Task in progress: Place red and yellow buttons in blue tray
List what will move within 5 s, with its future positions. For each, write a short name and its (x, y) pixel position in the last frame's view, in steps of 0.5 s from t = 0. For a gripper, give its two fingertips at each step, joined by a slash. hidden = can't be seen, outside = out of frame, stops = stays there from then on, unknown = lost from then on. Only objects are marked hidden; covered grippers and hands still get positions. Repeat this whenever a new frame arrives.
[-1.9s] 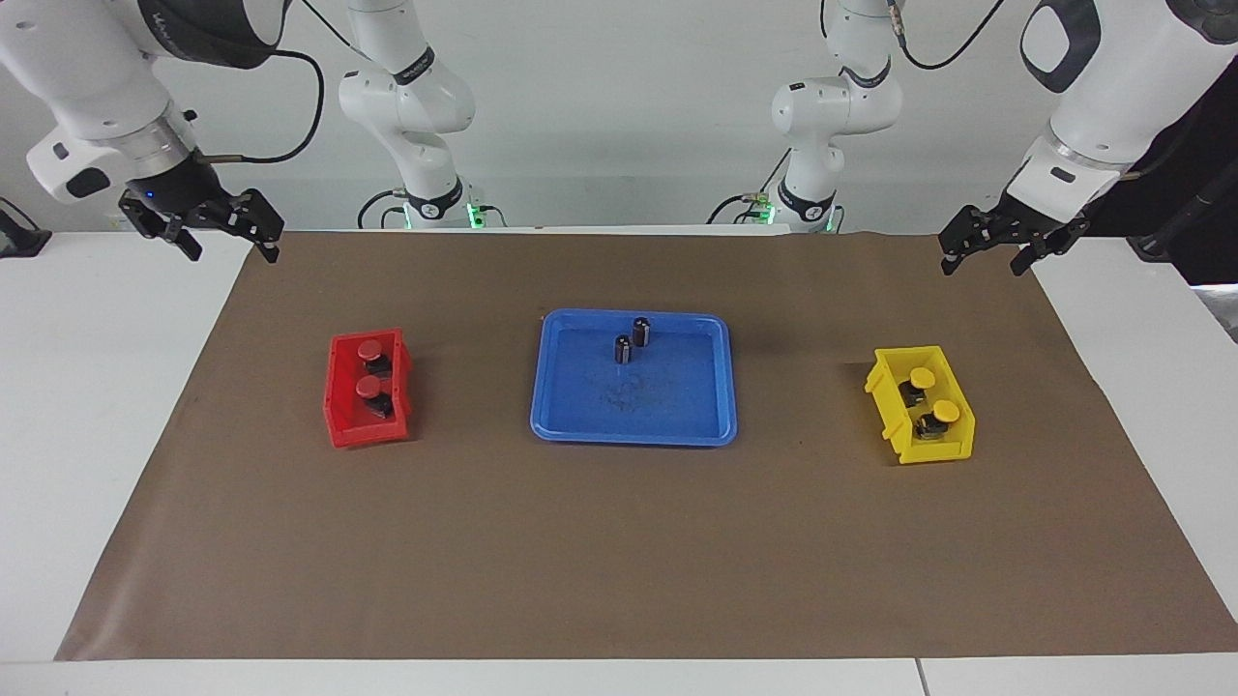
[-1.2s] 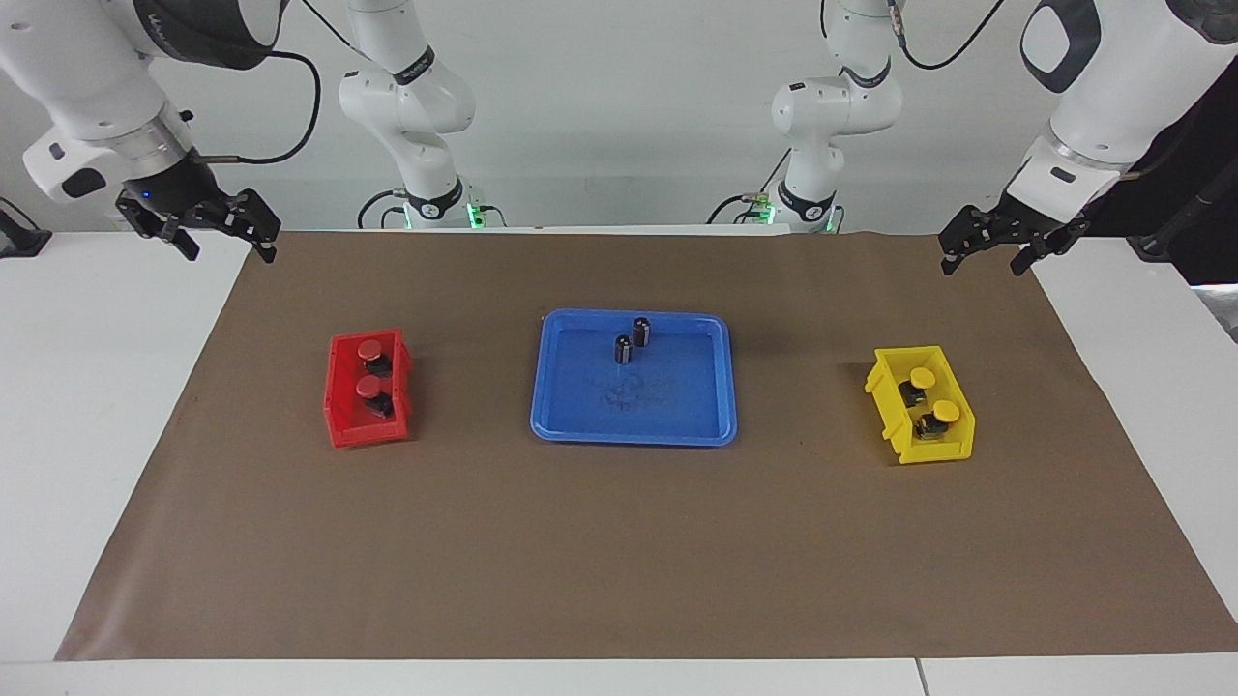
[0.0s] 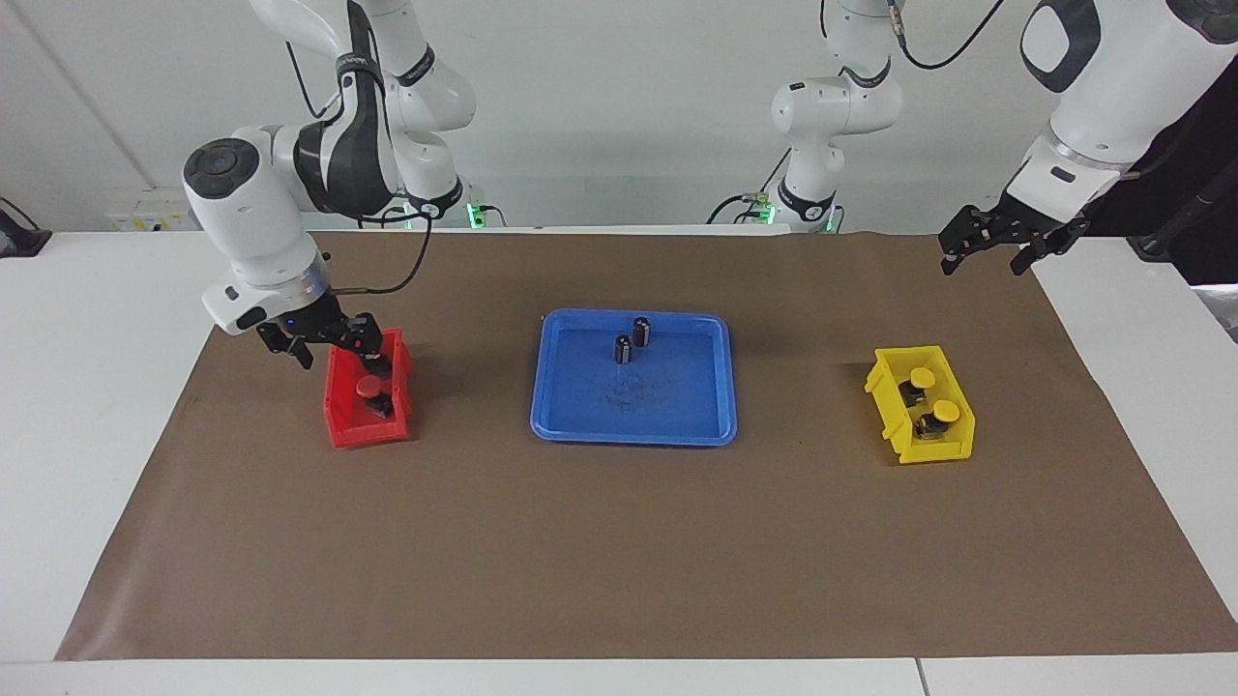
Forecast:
red push button: (373, 394) (373, 394) (373, 394) (373, 394) (361, 382) (456, 374) (578, 377) (625, 385) stops
robot's left gripper: (952, 270)/(1017, 269) (952, 270)/(1017, 269) (948, 270)/(1012, 270) (950, 270)/(1014, 269) (945, 268)/(1008, 268) (956, 317)/(1008, 315) (936, 393)/(976, 390) (938, 412)/(974, 408) (934, 419)/(969, 414) (929, 421)/(963, 416) (938, 415)/(960, 412)
robot's right gripper: (309, 364)/(366, 365) (333, 384)/(375, 384) (342, 392)/(381, 393) (350, 394)/(385, 394) (345, 385)/(370, 385) (440, 369)/(467, 370) (598, 368)/(622, 371) (613, 382)/(635, 385) (580, 377)/(626, 386) (390, 332)/(443, 334) (333, 328)/(382, 322)

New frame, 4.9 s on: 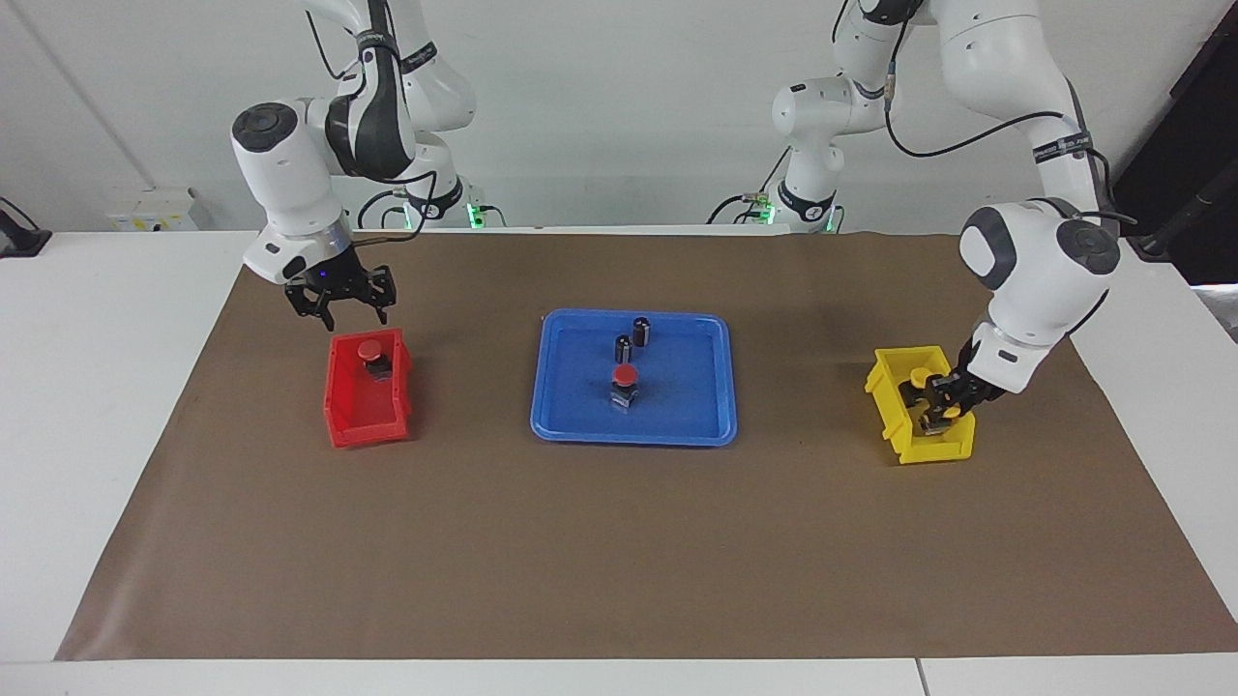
red push button: (375, 358) (375, 358) (375, 358) (375, 358) (372, 358) (370, 356) (420, 356) (518, 374) (562, 382) stops
yellow push button: (940, 416) (797, 385) (695, 370) (677, 382) stops
robot's left gripper: (935, 419)/(957, 415) (885, 374)/(909, 368) (676, 365)/(699, 359) (666, 383)/(687, 378) (659, 393)/(686, 386) (750, 325)/(805, 312) (954, 263)/(1018, 266) (955, 340)/(1010, 339) (925, 395)/(965, 394) (906, 390)/(946, 389) (918, 384)/(939, 383)
robot's right gripper: (332, 325)/(381, 320) (335, 346)/(377, 341) (342, 352)/(380, 347) (347, 354)/(384, 349) (355, 356)/(381, 352) (336, 348)/(362, 343) (415, 349)/(443, 346) (545, 360)/(570, 360) (546, 376)/(569, 377) (547, 379)/(578, 380) (472, 374)/(530, 384)

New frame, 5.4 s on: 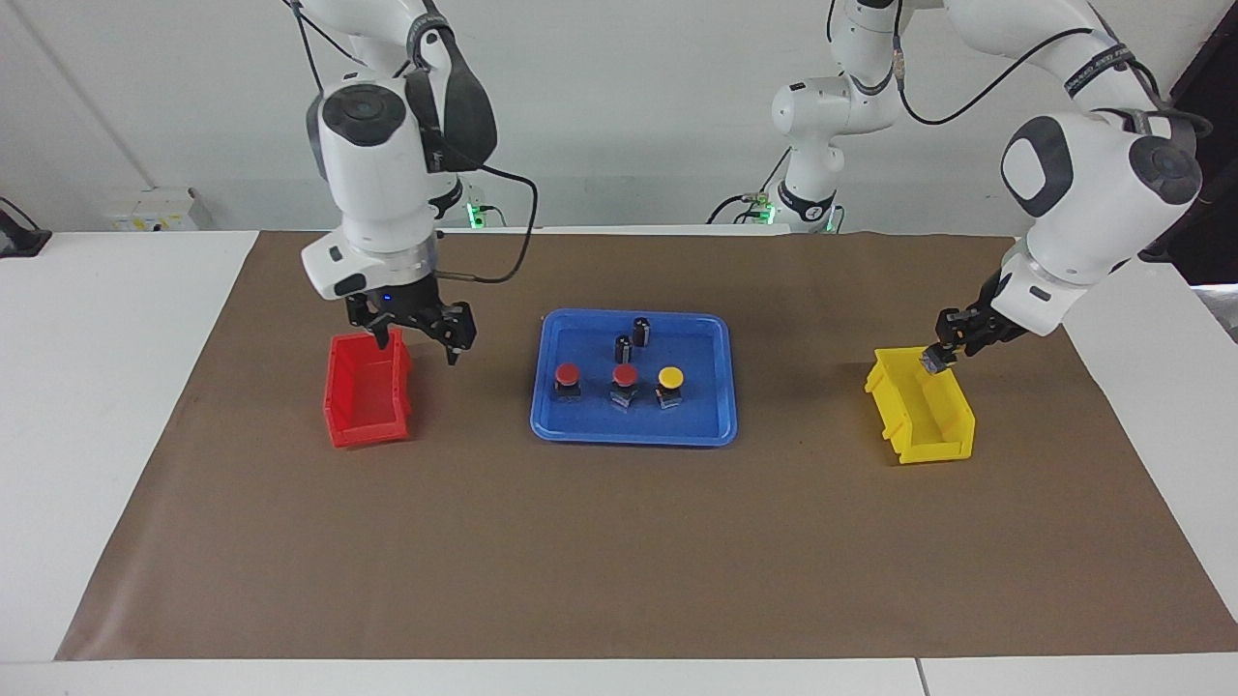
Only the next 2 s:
yellow push button: (942, 354) (830, 362) (718, 371) (710, 384) (710, 387)
robot's left gripper: (938, 350)/(961, 348) (755, 374)/(776, 369) (703, 373)/(724, 369) (704, 387)/(724, 383) (697, 383)/(748, 373)
robot's right gripper: (368, 339)/(433, 354) (252, 276)/(322, 288) (158, 244)/(227, 255) (169, 246)/(237, 257) (175, 247)/(243, 257)

